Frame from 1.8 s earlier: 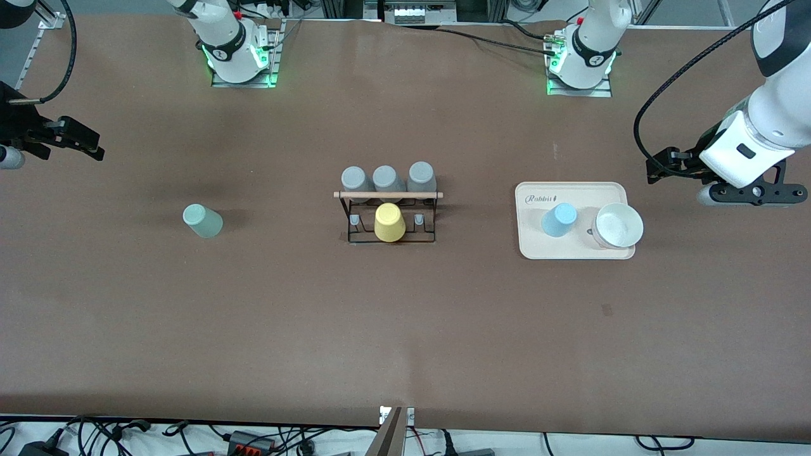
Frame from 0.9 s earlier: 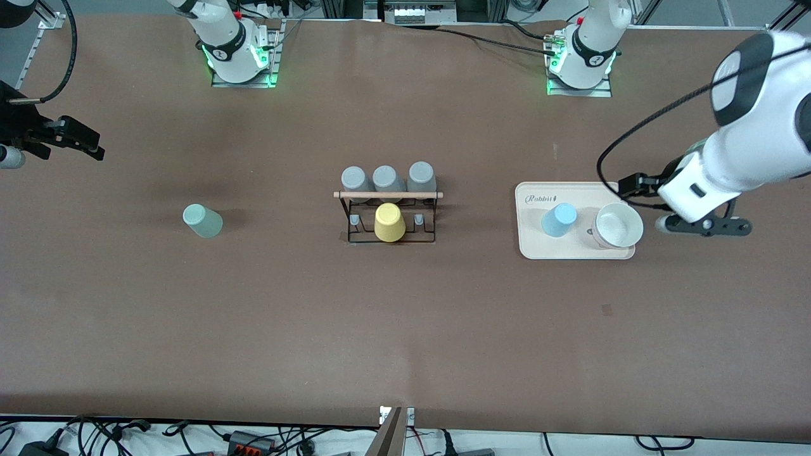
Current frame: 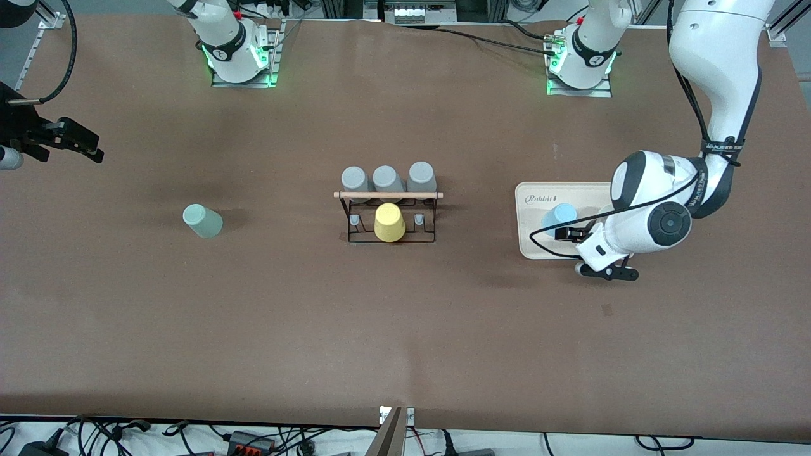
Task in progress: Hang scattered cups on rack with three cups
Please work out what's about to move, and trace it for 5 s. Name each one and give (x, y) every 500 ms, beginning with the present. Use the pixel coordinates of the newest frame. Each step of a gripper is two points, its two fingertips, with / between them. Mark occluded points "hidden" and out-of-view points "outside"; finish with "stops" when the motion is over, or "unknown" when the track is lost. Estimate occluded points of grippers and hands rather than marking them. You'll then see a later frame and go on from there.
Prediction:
light blue cup: (559, 219) (559, 219) (554, 218) (536, 213) (515, 208) (467, 207) (435, 218) (425, 221) (423, 222) (421, 228) (421, 228)
robot's left gripper: (560, 238)/(594, 241) (546, 220)/(579, 223) (548, 215)/(575, 218) (551, 217)/(573, 220) (511, 196)/(536, 203) (452, 199)/(477, 202) (428, 215)/(453, 217) (413, 213)/(438, 216) (411, 216)/(435, 219) (413, 223)/(451, 228) (499, 237)/(540, 234)

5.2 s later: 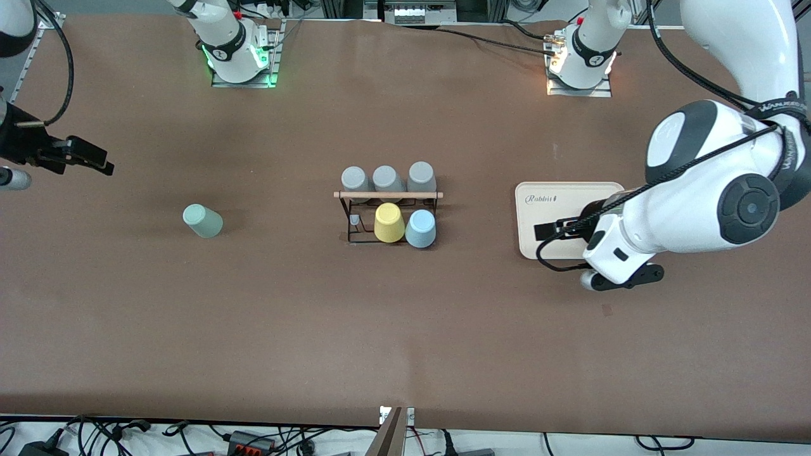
mint green cup: (203, 220) (203, 220) (203, 220) (203, 220) (203, 220) (203, 220) (203, 225) (204, 229) (204, 233) (250, 230) (297, 227)
robot's left gripper: (536, 232)/(578, 227) (610, 229)/(650, 217) (628, 214)/(670, 203) (640, 185)/(684, 179) (661, 181)/(709, 175) stops
robot's right gripper: (65, 169)/(109, 170) (105, 198)/(145, 200) (128, 210)/(166, 211) (155, 218)/(190, 217) (168, 217)/(202, 217) (175, 220)/(208, 220) (179, 220)/(211, 219) (184, 221)/(207, 220) (180, 232)/(207, 228) (234, 227)/(262, 218) (282, 217)/(310, 208)

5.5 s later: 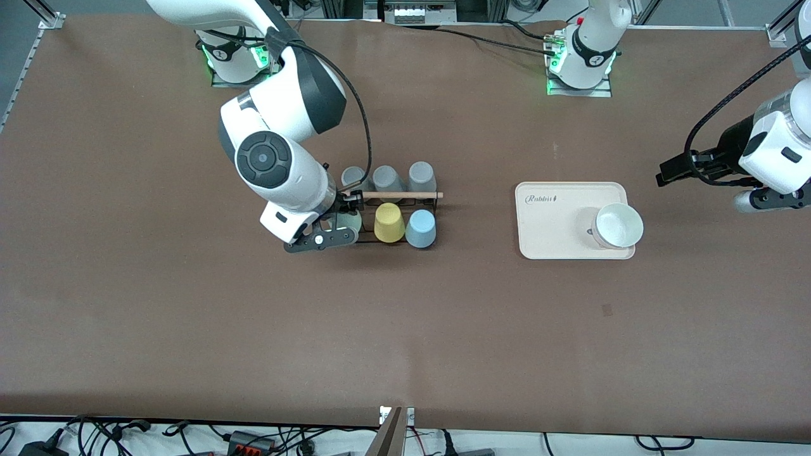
robot's left gripper: (659, 182)/(706, 177) (660, 182)/(708, 177) (688, 173)/(736, 168) (662, 178)/(710, 175) (658, 178)/(706, 175) (653, 177)/(701, 175) stops
robot's right gripper: (324, 216)/(352, 211) (339, 212)/(365, 208) (337, 215)/(363, 211) (337, 219)/(362, 216) (327, 221)/(365, 220) (251, 222)/(294, 228) (125, 224)/(167, 240) (15, 222)/(68, 227) (22, 207)/(74, 211) (39, 173)/(89, 175) (38, 173)/(89, 174)

